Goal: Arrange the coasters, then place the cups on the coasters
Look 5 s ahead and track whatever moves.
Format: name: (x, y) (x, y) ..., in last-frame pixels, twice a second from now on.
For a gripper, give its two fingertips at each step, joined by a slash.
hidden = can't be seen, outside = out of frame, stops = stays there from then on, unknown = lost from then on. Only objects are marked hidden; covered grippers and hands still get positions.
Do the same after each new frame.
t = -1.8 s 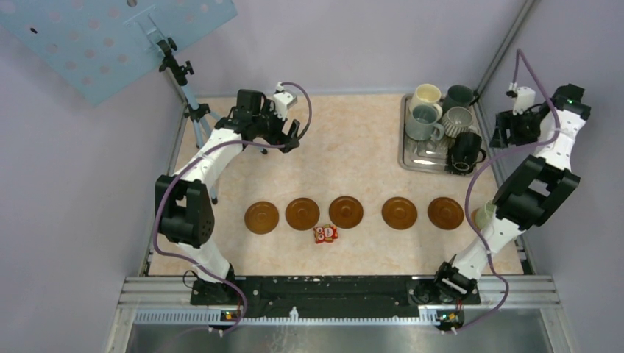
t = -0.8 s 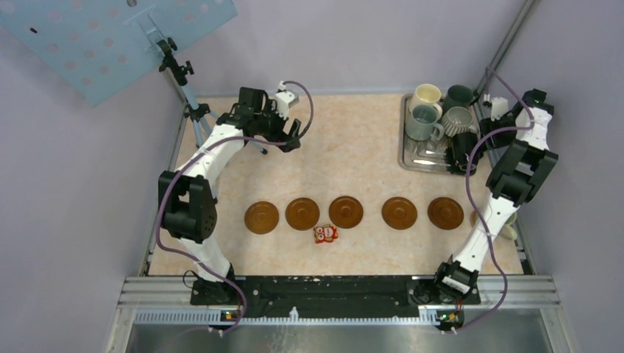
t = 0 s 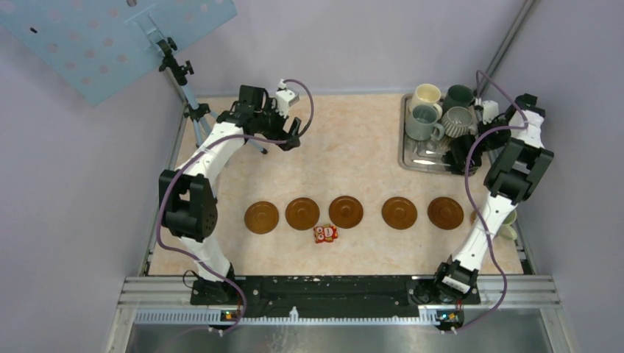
black mug with white interior: (464, 153) (459, 156) (452, 156) (438, 151) (436, 140) (428, 137) (417, 134) (410, 135) (407, 137) (395, 142) (385, 151)
robot's left gripper: (282, 130)/(299, 143) (285, 127)/(302, 140) (295, 121)/(311, 134) (334, 116)/(346, 130) (356, 116)/(366, 132) (365, 119)/(374, 135) (380, 135)/(387, 142) (394, 128)/(399, 133) (399, 136)/(405, 139) (401, 137)/(408, 139) (395, 143)/(399, 146)
robot's right gripper: (476, 152)/(477, 152) (475, 152)/(476, 152) (473, 153)/(474, 153) (456, 143)/(457, 143) (457, 132)/(457, 132) (450, 129)/(451, 129) (442, 120)/(443, 120) (432, 124)/(432, 124) (429, 126)/(430, 126) (416, 131)/(416, 131) (408, 129)/(419, 129)

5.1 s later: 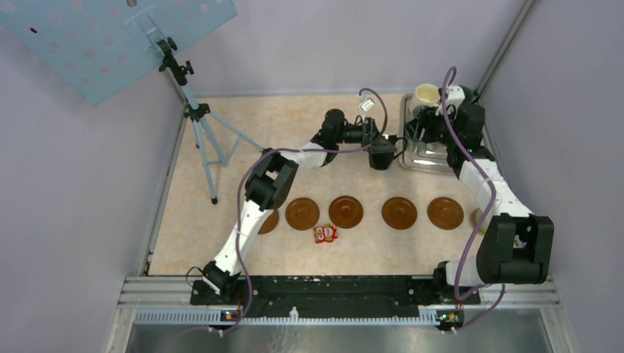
black mug with white interior: (383, 152) (369, 153) (371, 143) (369, 151) (367, 152) (367, 154) (389, 159) (435, 174) (455, 194) (453, 200) (452, 206)
robot's left gripper: (392, 145)/(396, 148) (383, 143)/(382, 157) (387, 139)/(381, 160) (387, 148)/(380, 169) (387, 149)/(380, 171) (385, 152)/(378, 174) (363, 134)/(362, 158) (348, 136)/(351, 160) (345, 138)/(349, 161) (340, 139)/(346, 162) (333, 143)/(340, 164)
robot's right gripper: (407, 124)/(421, 123) (408, 137)/(419, 126) (394, 158)/(401, 145) (389, 161)/(393, 149) (384, 164)/(386, 156) (384, 162)/(385, 160) (401, 162)/(402, 160) (449, 190)/(451, 188) (466, 209)/(468, 208) (463, 212)/(465, 211) (463, 218)/(465, 217)

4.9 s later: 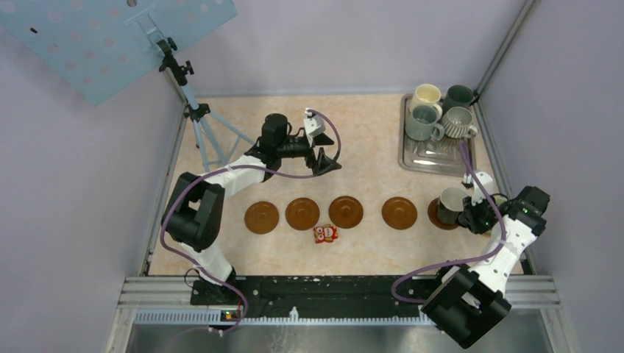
ribbed grey cup: (458, 122) (458, 122) (458, 122) (458, 122) (458, 122) (458, 122) (458, 122) (458, 122) (457, 123) (457, 125) (465, 104)
robot's left gripper: (334, 143)/(341, 165) (331, 141)/(338, 162) (331, 141)/(338, 163) (331, 140)/(338, 162) (324, 138)/(334, 157) (307, 146)/(319, 164) (302, 153)/(313, 171) (298, 151)/(310, 170) (295, 149)/(308, 168) (295, 147)/(308, 166) (292, 140)/(308, 158)
robot's right gripper: (462, 218)/(465, 217) (462, 217)/(464, 216) (456, 225)/(468, 218) (466, 218)/(487, 201) (454, 153)/(475, 140) (466, 141)/(484, 127) (467, 136)/(482, 121) (463, 138)/(471, 129) (464, 136)/(467, 133) (468, 144)/(471, 142) (476, 122)/(479, 120)

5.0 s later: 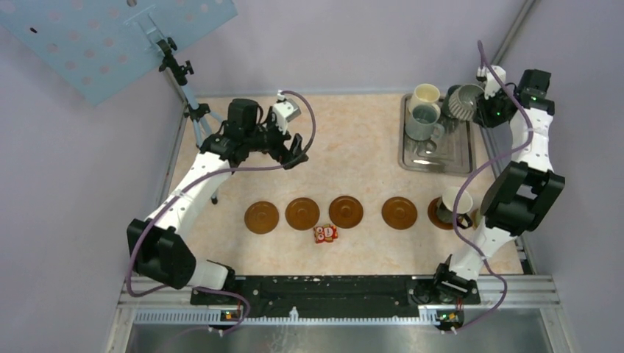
ribbed grey cup: (465, 102) (373, 138) (292, 174) (261, 202) (257, 207) stops
robot's left gripper: (291, 138)/(307, 157) (258, 135)/(280, 150) (214, 145)/(240, 147) (197, 154)/(223, 150) (200, 158)/(225, 154) (200, 159)/(225, 156) (199, 158)/(224, 155) (199, 158)/(224, 154) (201, 160)/(227, 158) (217, 168)/(240, 171) (240, 163)/(260, 176)
robot's right gripper: (473, 120)/(477, 118) (382, 131)/(385, 128) (304, 184)/(306, 180) (275, 212)/(277, 208) (269, 216)/(272, 213) (269, 224)/(272, 221) (269, 224)/(274, 220) (264, 230)/(271, 223) (260, 228)/(274, 214) (287, 177)/(303, 163) (372, 136)/(391, 128)

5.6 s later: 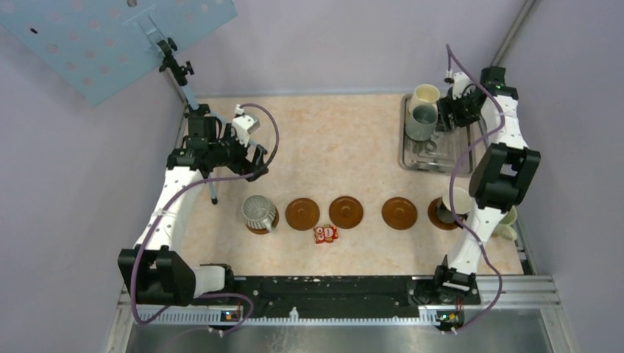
smooth blue-grey mug: (423, 123) (423, 123) (420, 122) (420, 126) (424, 116) (380, 146) (336, 177) (322, 195) (326, 206) (325, 207) (323, 213)
robot's left gripper: (249, 154)/(268, 169) (246, 152)/(266, 167) (244, 150)/(264, 165) (245, 147)/(265, 162) (246, 143)/(266, 158) (245, 140)/(266, 153) (243, 143)/(265, 155) (237, 147)/(261, 159) stops
robot's right gripper: (437, 130)/(454, 123) (433, 133)/(446, 126) (426, 134)/(431, 132) (428, 140)/(431, 139) (432, 126)/(435, 124) (389, 132)/(392, 131) (342, 186)/(344, 183) (331, 210)/(333, 207) (341, 217)/(343, 213) (341, 210)/(342, 206) (339, 217)/(340, 213)

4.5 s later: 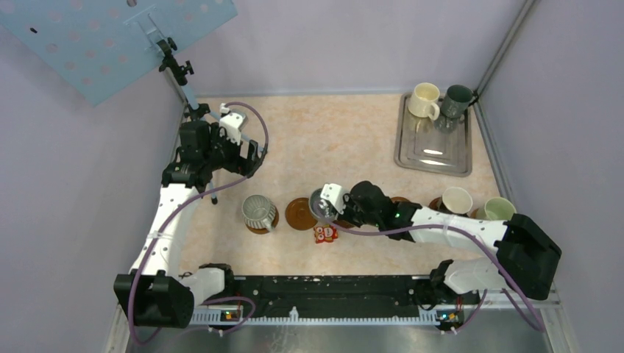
smooth blue-grey mug: (325, 207) (323, 214) (326, 209) (325, 215) (319, 216) (312, 208) (306, 208) (302, 208) stops
small red owl figure: (326, 234) (326, 234) (326, 234) (324, 241) (323, 253) stops
robot's left gripper: (238, 149)/(261, 161) (239, 150)/(262, 162) (239, 151)/(263, 163) (240, 153)/(263, 165) (240, 154)/(263, 166) (240, 155)/(263, 167) (238, 159)/(261, 170) (238, 161)/(262, 172) (239, 162)/(262, 173) (239, 163)/(262, 174) (244, 164)/(266, 178)
robot's right gripper: (340, 211)/(342, 207) (339, 217)/(340, 213) (343, 210)/(344, 206) (342, 214)/(343, 210) (341, 231)/(341, 226) (322, 209)/(324, 206) (317, 212)/(320, 210) (313, 216)/(316, 214) (311, 217)/(314, 215) (307, 219)/(313, 214) (297, 219)/(316, 203)

